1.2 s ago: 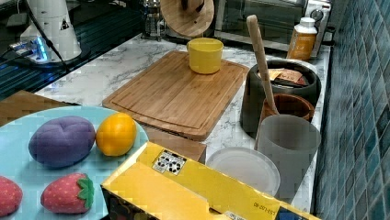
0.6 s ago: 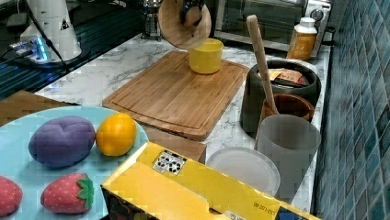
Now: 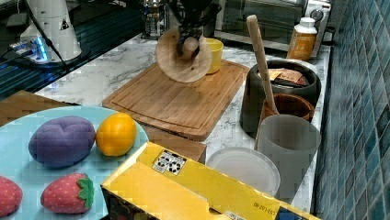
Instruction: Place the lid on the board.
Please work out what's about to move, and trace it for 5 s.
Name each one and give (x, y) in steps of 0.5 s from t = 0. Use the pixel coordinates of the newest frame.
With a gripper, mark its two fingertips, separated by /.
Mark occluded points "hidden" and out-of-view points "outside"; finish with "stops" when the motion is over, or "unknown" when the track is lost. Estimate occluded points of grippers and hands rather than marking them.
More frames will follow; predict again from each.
round wooden lid with peg handle: (184, 54) (163, 75) (154, 90) (162, 98) (166, 101) (168, 103) stops
black robot gripper: (179, 53)/(193, 57) (157, 73)/(172, 75) (145, 78)/(166, 79) (145, 62)/(183, 61) (145, 63)/(185, 64) (145, 69)/(185, 72) (144, 72)/(184, 77) (143, 72)/(183, 77) (142, 72)/(181, 77) (143, 72)/(183, 77) (145, 71)/(184, 76)

